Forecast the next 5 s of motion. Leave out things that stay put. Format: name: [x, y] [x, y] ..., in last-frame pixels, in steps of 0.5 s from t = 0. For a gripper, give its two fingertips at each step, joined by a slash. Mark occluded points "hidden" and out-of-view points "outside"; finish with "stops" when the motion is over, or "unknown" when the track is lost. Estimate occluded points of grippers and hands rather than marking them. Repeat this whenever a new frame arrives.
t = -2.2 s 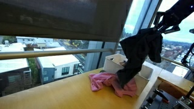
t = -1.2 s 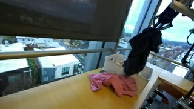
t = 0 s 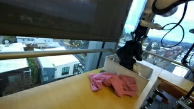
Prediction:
black garment: [129, 54] [126, 60] [124, 61] [122, 61] stops
pink garment: [114, 84] [114, 84] [114, 84] [114, 84] [114, 84] [114, 84] [114, 84] [114, 86] [112, 87] [113, 76] [117, 55]
gripper: [135, 45]/[134, 45] [139, 47]/[134, 46] [137, 36]/[126, 35] [127, 52]/[116, 52] [123, 67]/[111, 69] [122, 78]/[111, 80] [122, 79]/[111, 81] [121, 85]/[113, 86] [117, 89]/[115, 89] [114, 74]/[113, 74] [124, 46]/[123, 46]

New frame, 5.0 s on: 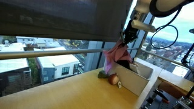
pink garment: [117, 55] [129, 54] [132, 59] [132, 61] stops
gripper: [124, 46]/[123, 46] [141, 40]/[140, 40] [142, 55]/[138, 54] [141, 47]/[131, 46] [131, 53]/[119, 52] [121, 69]/[109, 70] [121, 73]/[110, 75] [123, 72]/[111, 74] [122, 69]/[111, 70] [120, 73]/[110, 74] [118, 76]/[108, 78]

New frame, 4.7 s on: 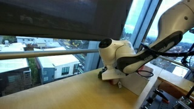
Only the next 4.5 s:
plush radish with green leaves: [110, 78] [110, 78] [109, 77] [108, 67] [116, 53] [128, 55] [137, 64] [141, 71] [142, 73] [142, 74]
gripper: [119, 75]/[108, 76] [118, 78]/[108, 79] [114, 79]/[111, 79] [112, 68]/[110, 68] [121, 52]/[119, 52] [134, 54]/[132, 53] [143, 67]/[141, 67] [144, 75]/[139, 74] [146, 65]/[135, 63] [145, 58]/[131, 53]

